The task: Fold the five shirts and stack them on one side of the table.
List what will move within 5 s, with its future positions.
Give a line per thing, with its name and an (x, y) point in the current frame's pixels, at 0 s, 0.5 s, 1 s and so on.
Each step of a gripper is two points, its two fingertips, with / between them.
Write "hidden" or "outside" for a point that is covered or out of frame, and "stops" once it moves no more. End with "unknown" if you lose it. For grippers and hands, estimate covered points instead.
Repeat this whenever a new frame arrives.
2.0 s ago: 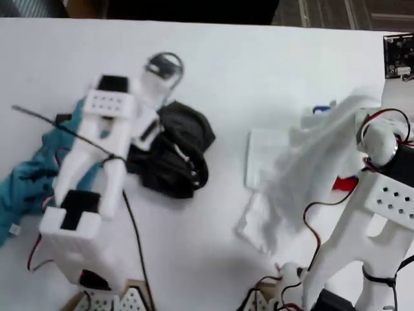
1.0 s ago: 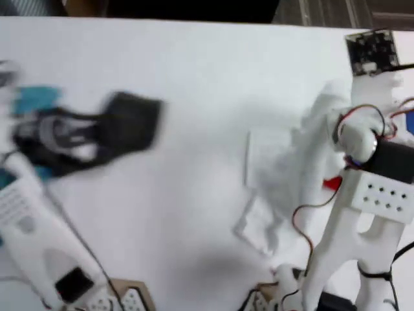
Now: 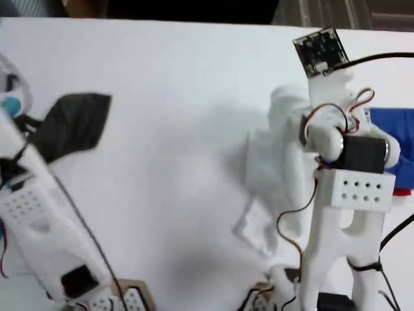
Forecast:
white printed shirt: (279, 170) (243, 168) (206, 167) (169, 165) (180, 198) (188, 193) (188, 194) (190, 192) (196, 184) (202, 175) (208, 167)
black shirt: (53, 136) (41, 144) (28, 152) (16, 161) stops
teal shirt: (8, 139) (6, 132) (5, 125) (3, 118) (3, 118) hidden hidden (3, 118) stops
left gripper: (26, 126)/(16, 131) (28, 136)/(18, 141) (31, 146)/(20, 152) (34, 155)/(23, 162) (39, 158)/(25, 163) (59, 157)/(38, 162) (50, 158)/(31, 164) outside outside outside outside
right gripper: (299, 107)/(305, 104) (253, 103)/(260, 98) (207, 98)/(214, 93) (162, 94)/(168, 87) (210, 115)/(217, 112) (252, 123)/(260, 121) (237, 120)/(256, 111) (150, 198)/(166, 183) (154, 176)/(168, 164) (158, 154)/(169, 146) (162, 133)/(170, 128)

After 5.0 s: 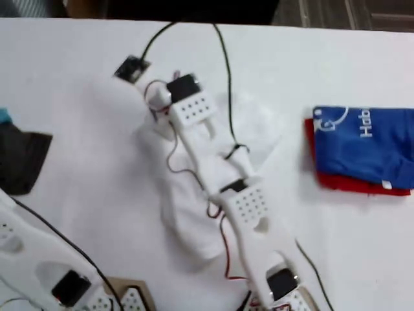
white printed shirt: (208, 167) (208, 164) (207, 163) (203, 161) (201, 154) (204, 133) (217, 146) (217, 146) (217, 146) (214, 144) (199, 131)
left gripper: outside outside outside outside (71, 161)/(47, 164) (127, 176)/(97, 172) (165, 165)/(129, 152) (182, 181)/(150, 162) (181, 191)/(152, 173) (159, 168)/(152, 165) (118, 136)/(111, 134)
right gripper: (162, 133)/(170, 128) (137, 143)/(145, 137) (136, 152)/(144, 146) (132, 132)/(139, 127) (142, 104)/(149, 99) (212, 43)/(219, 38) (267, 64)/(274, 62) (268, 64)/(276, 62) (268, 64)/(276, 62) (269, 64)/(276, 62) (275, 52)/(282, 49)

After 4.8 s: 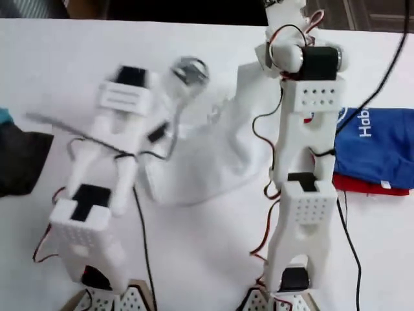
white printed shirt: (210, 143) (181, 113) (181, 122) (196, 150) (202, 185) (201, 165) (217, 165) (202, 187) (175, 155) (172, 161) (176, 166)
left gripper: (144, 148)/(137, 145) (79, 118)/(72, 117) (42, 87)/(36, 89) (10, 86)/(16, 91) (5, 124)/(14, 123) (27, 104)/(31, 110) (21, 111)/(30, 119) (19, 111)/(30, 119) (54, 90)/(56, 97) (70, 94)/(65, 97) (89, 104)/(83, 104)
right gripper: (270, 62)/(278, 61) (282, 36)/(290, 32) (290, 60)/(304, 55) (330, 58)/(360, 64) (378, 132)/(411, 139) (353, 54)/(388, 62) (391, 103)/(409, 108) (369, 89)/(406, 100) (259, 57)/(268, 53) (245, 84)/(252, 81) (246, 93)/(254, 90)

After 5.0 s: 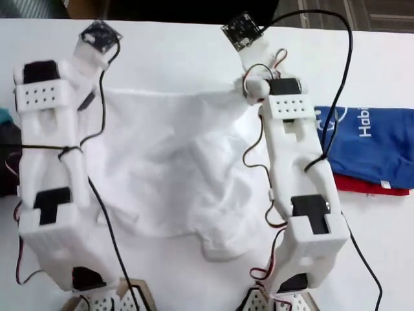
white printed shirt: (176, 166) (175, 176) (171, 181) (172, 183) (173, 184) (173, 185) (173, 185) (173, 185) (174, 185) (176, 179) (180, 170)
left gripper: (89, 104)/(83, 104) (94, 124)/(87, 124) (91, 137)/(84, 137) (86, 143)/(79, 143) (81, 148)/(74, 148) (78, 152)/(71, 152) (78, 152)/(71, 152) (78, 152)/(71, 152) (78, 152)/(71, 152) (77, 139)/(71, 138) (71, 125)/(66, 124)
right gripper: (246, 93)/(254, 90) (239, 120)/(247, 117) (219, 148)/(226, 144) (223, 149)/(235, 143) (228, 150)/(244, 143) (229, 153)/(251, 144) (230, 171)/(255, 162) (235, 186)/(258, 178) (238, 181)/(252, 176) (249, 146)/(257, 143) (270, 108)/(279, 104)

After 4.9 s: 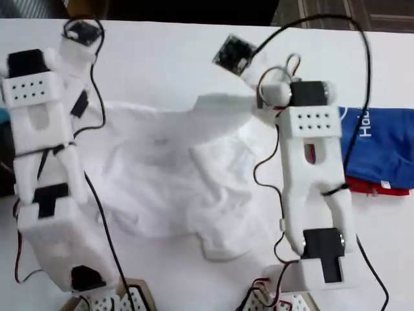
white printed shirt: (178, 170) (187, 173) (197, 177) (199, 165) (200, 135) (204, 131) (203, 191) (201, 169) (195, 151) (195, 157) (195, 161)
left gripper: (76, 122)/(70, 121) (48, 136)/(50, 137) (20, 150)/(30, 154) (5, 124)/(19, 133) (4, 89)/(18, 100) (2, 91)/(14, 99) (0, 152)/(11, 152) (22, 96)/(31, 103) (72, 80)/(69, 82) (95, 96)/(89, 95) (98, 105)/(92, 104)
right gripper: (262, 107)/(270, 104) (303, 110)/(315, 102) (343, 114)/(360, 99) (361, 76)/(378, 58) (378, 38)/(394, 23) (393, 51)/(409, 43) (391, 144)/(411, 139) (349, 66)/(364, 54) (292, 61)/(301, 55) (282, 79)/(290, 76) (282, 94)/(290, 91)

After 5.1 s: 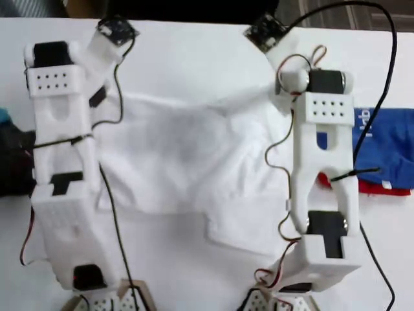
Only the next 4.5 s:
white printed shirt: (195, 162) (197, 170) (199, 178) (198, 180) (198, 181) (197, 181) (197, 181) (197, 181) (199, 181) (201, 168)
left gripper: (98, 107)/(92, 106) (96, 151)/(90, 149) (94, 196)/(88, 193) (96, 206)/(89, 204) (98, 217)/(90, 214) (98, 207)/(86, 203) (97, 181)/(78, 176) (123, 167)/(100, 162) (120, 167)/(105, 162) (116, 133)/(109, 132)
right gripper: (282, 97)/(290, 95) (281, 135)/(288, 133) (279, 174)/(287, 171) (281, 196)/(289, 193) (283, 218)/(292, 216) (286, 221)/(300, 218) (291, 211)/(314, 206) (268, 165)/(291, 161) (272, 150)/(283, 148) (270, 148)/(278, 146)

